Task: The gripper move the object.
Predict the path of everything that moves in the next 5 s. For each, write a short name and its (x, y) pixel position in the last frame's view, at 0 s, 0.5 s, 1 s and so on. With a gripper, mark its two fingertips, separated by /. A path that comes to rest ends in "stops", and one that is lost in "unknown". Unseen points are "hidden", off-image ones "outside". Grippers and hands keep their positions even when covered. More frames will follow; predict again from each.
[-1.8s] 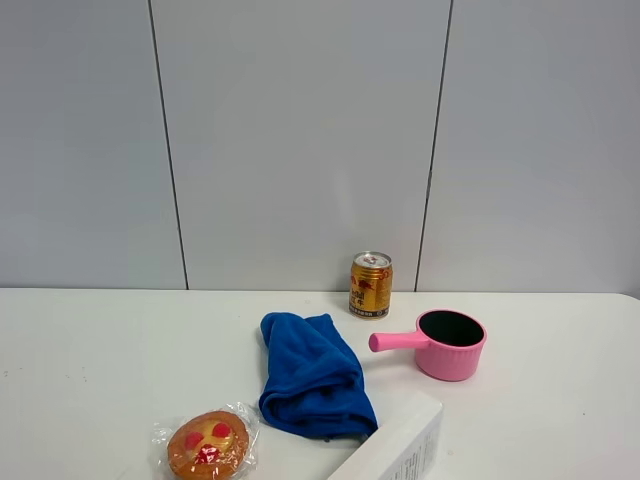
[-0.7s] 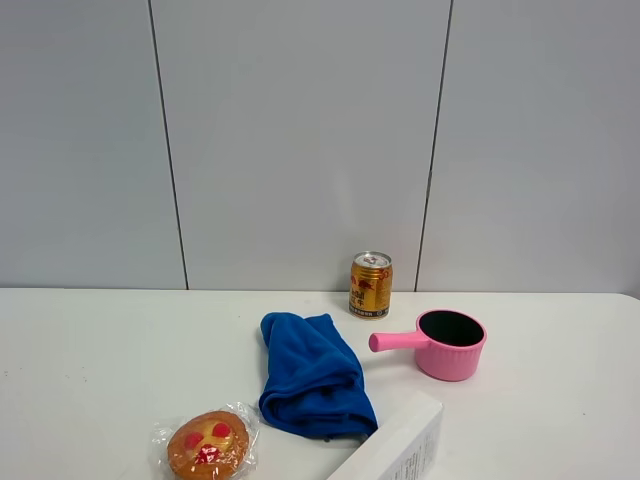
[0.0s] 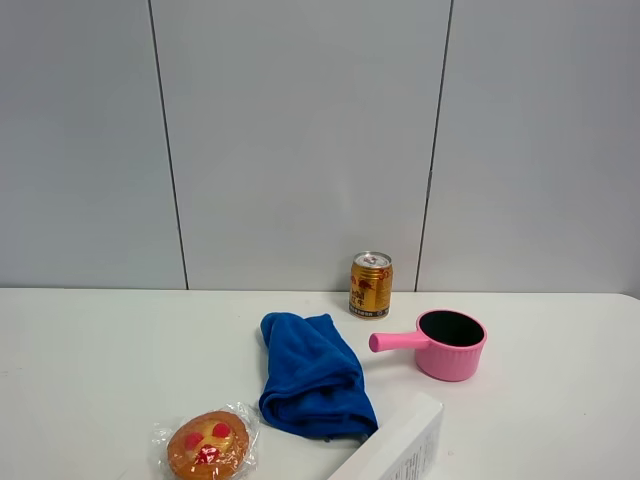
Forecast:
black robot gripper: outside outside (317, 296)/(325, 297) (268, 304)/(316, 312) (266, 319)/(329, 326) (274, 334)/(338, 341) (278, 349)/(342, 357) (281, 354)/(344, 363) (283, 355)/(346, 365) (288, 356)/(337, 364) (301, 358)/(313, 360)

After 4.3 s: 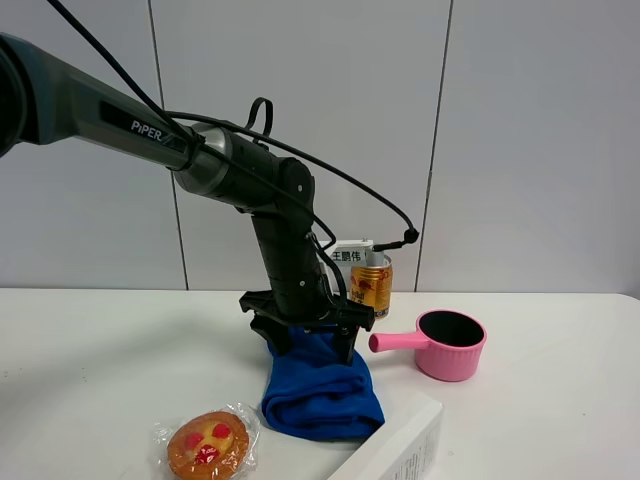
blue towel: (320, 385) (318, 387) (301, 375) (293, 298) (273, 203) (178, 238) (71, 362) (53, 406) (58, 428) (73, 433) (78, 439)
black robot gripper: (283, 355)/(346, 365) (296, 357)/(322, 362) (292, 334)/(302, 336) (291, 250)/(301, 251) (267, 152)/(277, 154) (170, 179)/(182, 181) (63, 287)/(76, 289) (47, 341)/(60, 343) (56, 379)/(69, 381) (74, 393)/(87, 395) (71, 411)/(96, 417)

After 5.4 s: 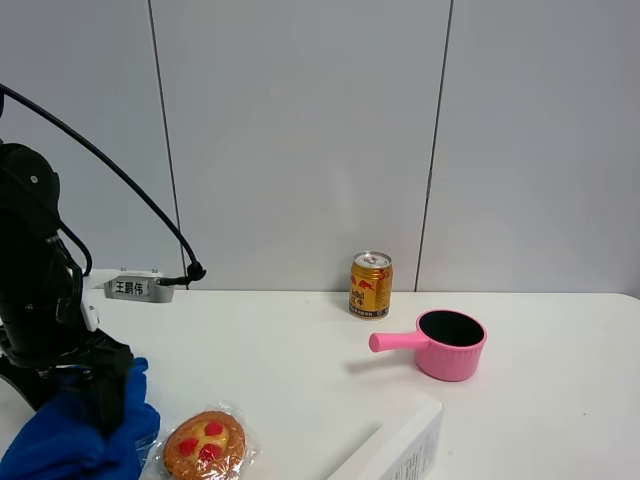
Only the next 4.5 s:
black robot gripper: (46, 416)/(110, 435) (27, 320)/(100, 341) outside outside outside outside outside outside outside outside

